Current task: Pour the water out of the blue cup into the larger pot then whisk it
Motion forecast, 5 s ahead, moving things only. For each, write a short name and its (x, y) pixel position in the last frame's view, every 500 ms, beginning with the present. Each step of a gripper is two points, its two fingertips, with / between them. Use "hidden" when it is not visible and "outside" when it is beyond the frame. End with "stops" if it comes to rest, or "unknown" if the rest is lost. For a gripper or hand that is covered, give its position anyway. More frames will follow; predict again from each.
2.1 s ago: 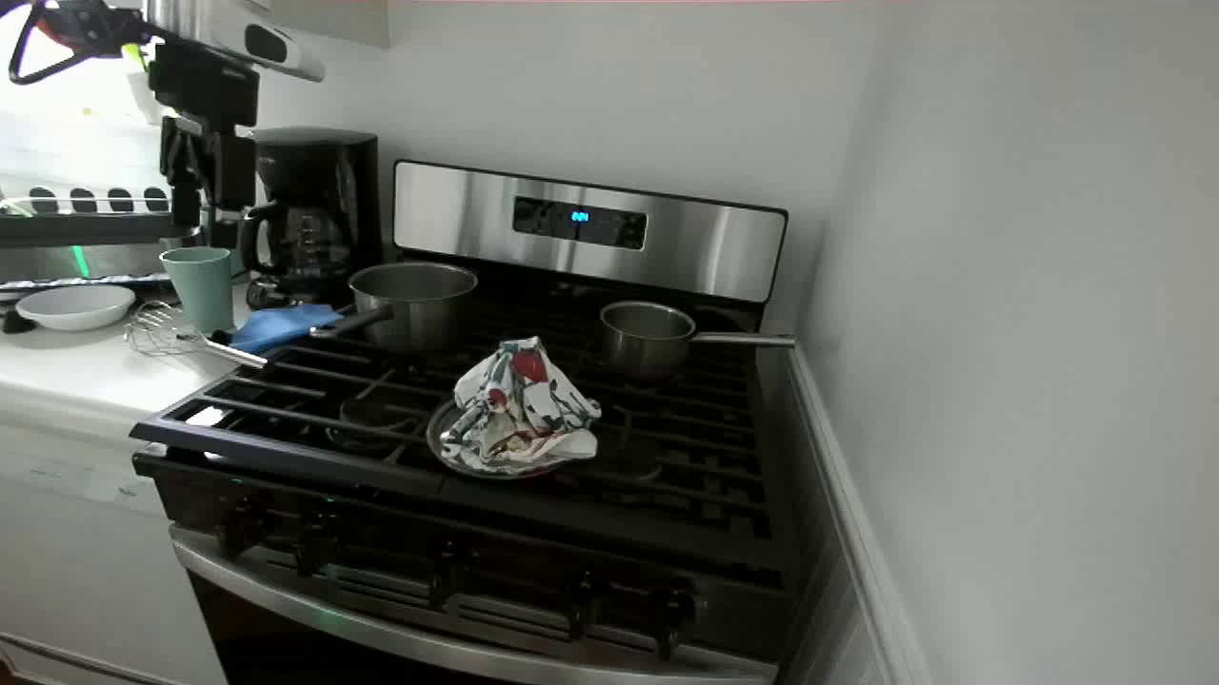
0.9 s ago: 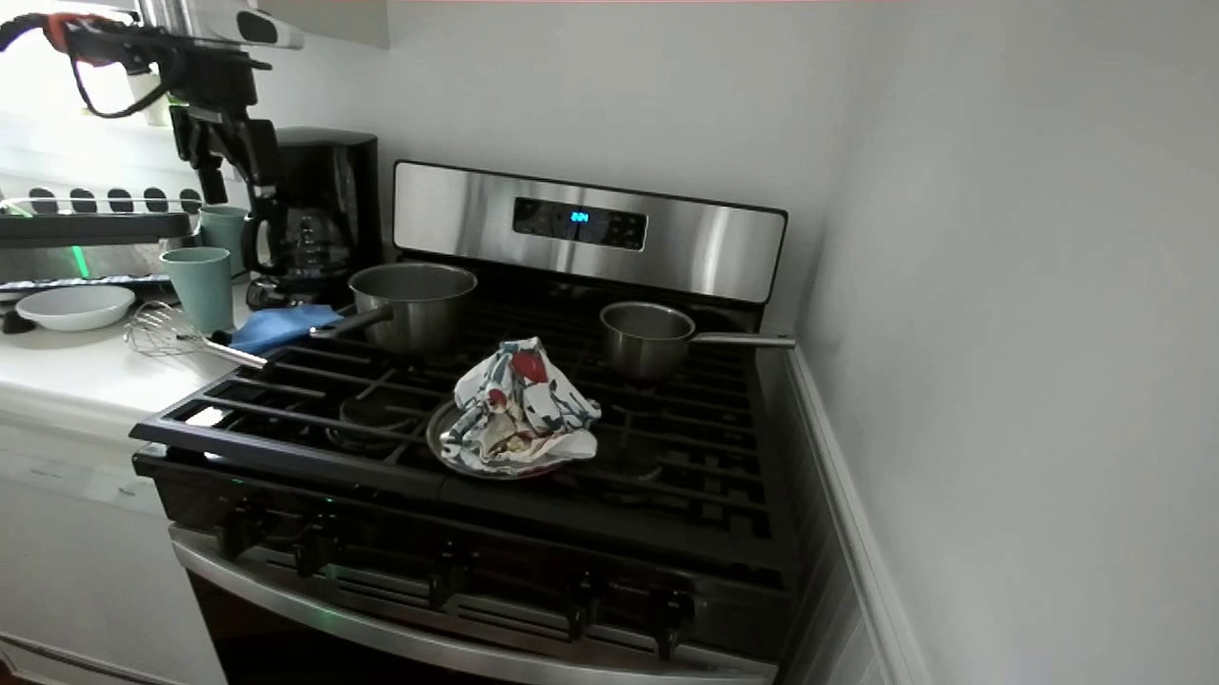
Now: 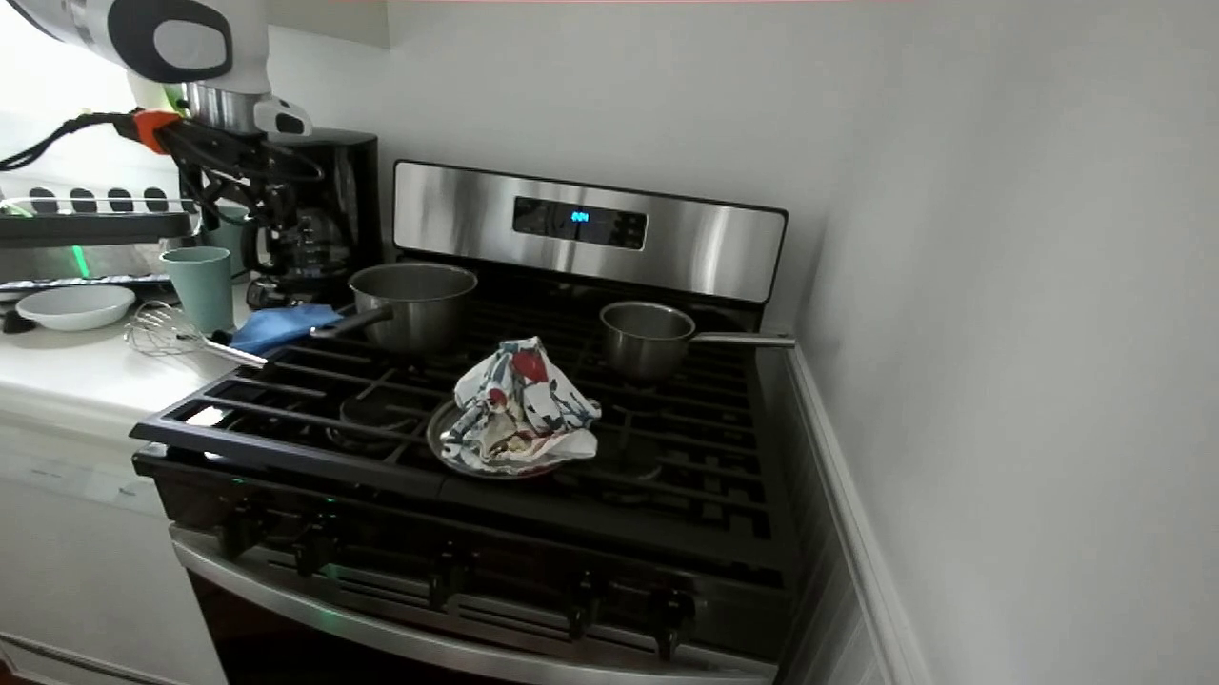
light blue cup: (198, 289) (198, 289) (198, 289) (201, 289) (206, 287) (205, 271) (222, 242) (289, 224) (368, 211) (413, 207) (436, 202)
gripper: (274, 252)/(217, 233) (253, 263)/(196, 244) (258, 272)/(205, 253) (247, 284)/(218, 273) (239, 274)/(236, 273) (239, 263)/(237, 262) (246, 216)/(244, 215) (317, 188)/(314, 188) (384, 169)/(382, 170) (414, 168)/(413, 169) (427, 162)/(426, 164)

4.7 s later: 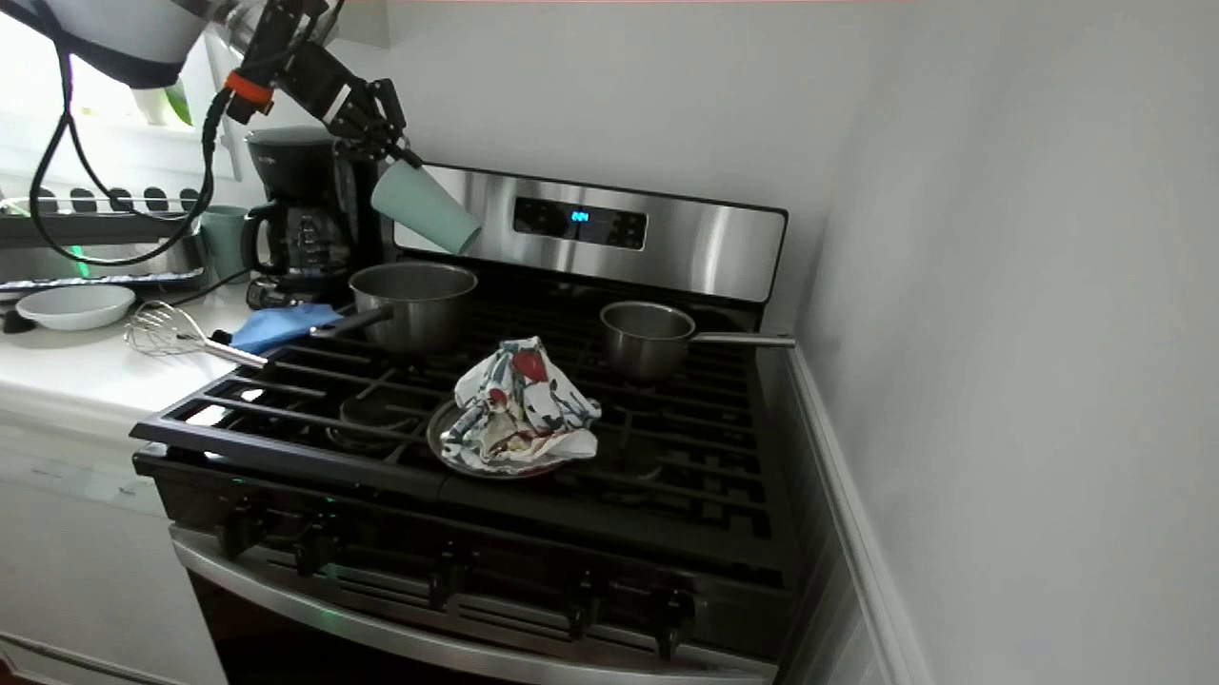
light blue cup: (425, 207) (440, 199) (448, 183) (449, 178) (439, 197) (404, 192) (357, 187) (276, 194) (220, 218) (218, 230) (207, 250)
gripper: (421, 167)/(419, 169) (430, 159)/(429, 161) (431, 145)/(430, 147) (431, 140)/(430, 143) (429, 163)/(429, 165) (419, 166)/(418, 167) (366, 150)/(365, 150) (284, 169)/(282, 168) (245, 193)/(243, 192) (242, 201)/(240, 201) (233, 232)/(231, 232)

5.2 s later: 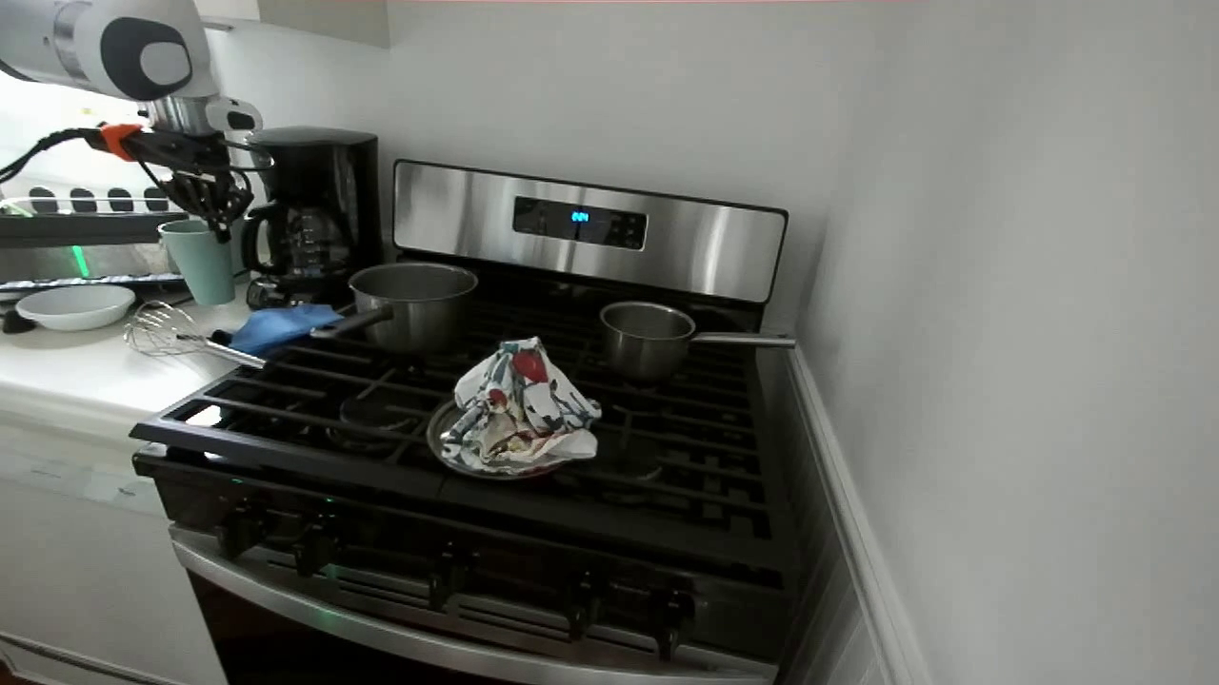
light blue cup: (200, 261) (193, 279) stops
gripper: (226, 242)/(224, 241) (220, 259)/(217, 258) (236, 260)/(207, 254) (244, 240)/(205, 225) (227, 279)/(210, 262) (218, 334)/(225, 316) (214, 348)/(226, 331) (207, 362)/(235, 345) (210, 364)/(239, 352) (211, 366)/(242, 355) (215, 368)/(235, 362)

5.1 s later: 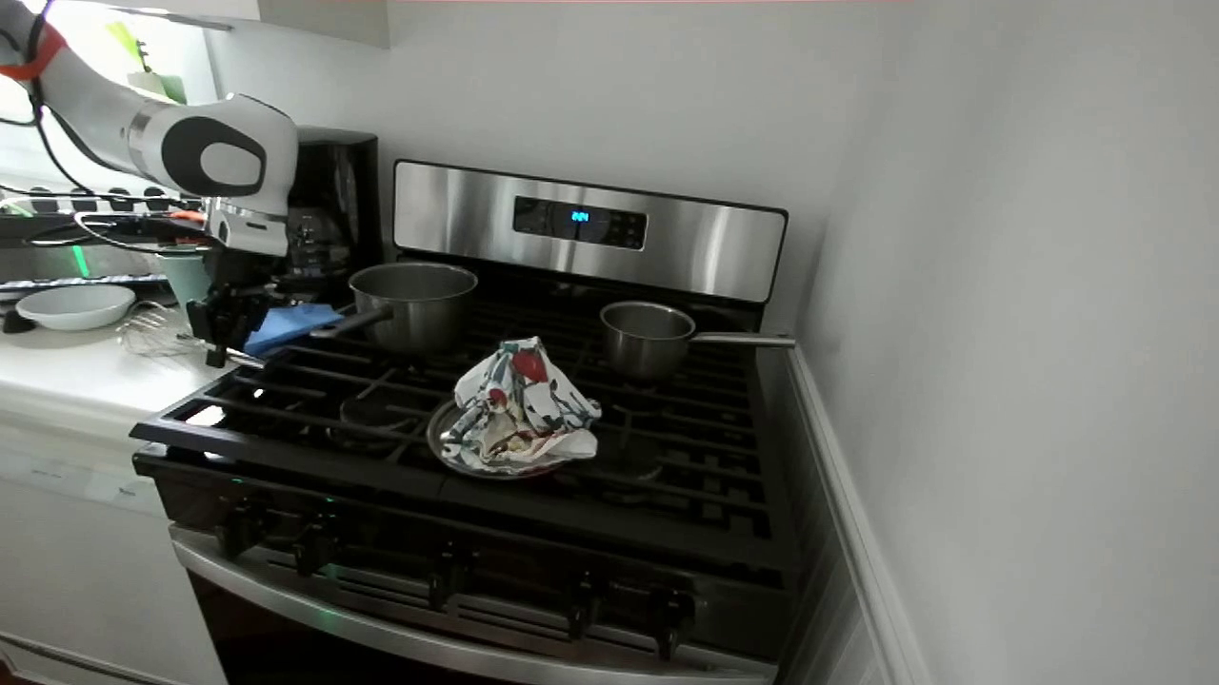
metal whisk: (179, 339) (173, 338) (170, 333) (178, 304) (188, 290) (235, 282) (311, 241) (378, 215) (408, 241) (434, 265) (436, 279)
gripper: (217, 368)/(234, 363) (221, 367)/(232, 364) (229, 354)/(240, 350) (246, 320)/(256, 316) (244, 304)/(254, 301) (302, 282)/(312, 279) (368, 214)/(380, 210) (419, 192)/(431, 188) (458, 227)/(468, 221) (466, 251)/(476, 245) (470, 267)/(480, 261)

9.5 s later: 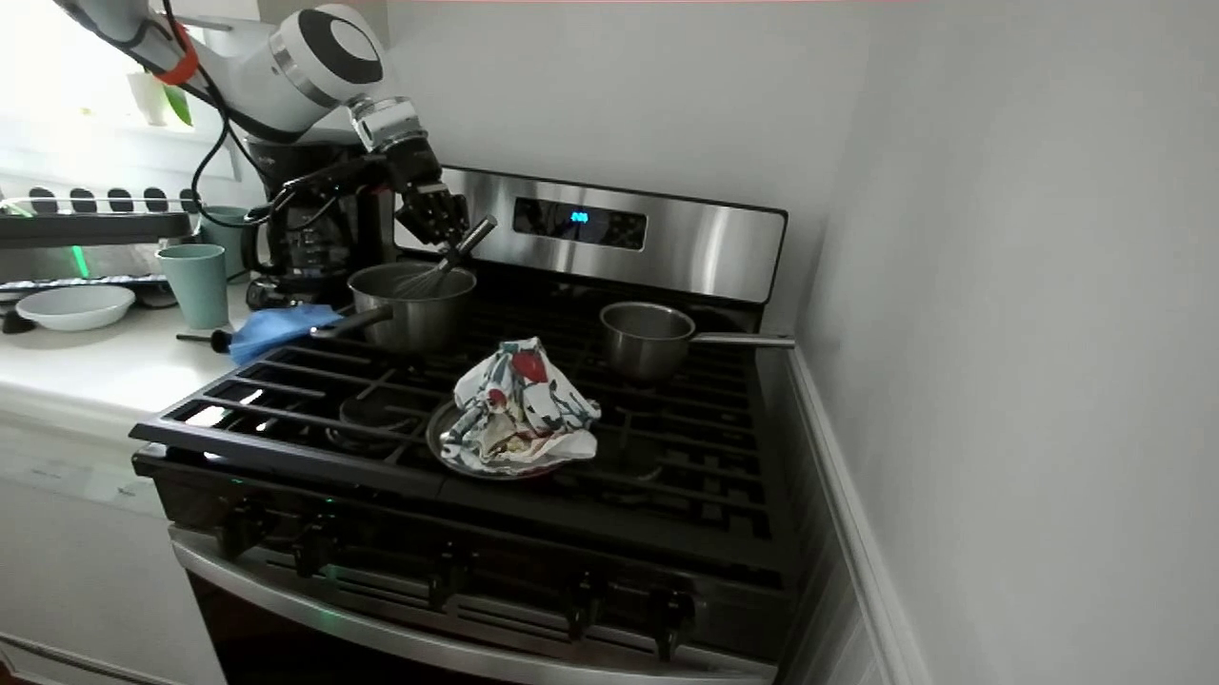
metal whisk: (430, 282) (431, 280) (432, 278) (432, 276) (429, 277) (427, 278) (430, 247) (413, 215) (338, 221) (258, 250) (206, 291)
gripper: (461, 266)/(469, 263) (469, 253)/(478, 248) (468, 270)/(478, 265) (473, 255)/(483, 250) (469, 267)/(479, 263) (459, 268)/(469, 264) (461, 237)/(471, 232) (448, 207)/(459, 201) (391, 221)/(400, 215) (325, 255)/(332, 251) (282, 290)/(289, 287)

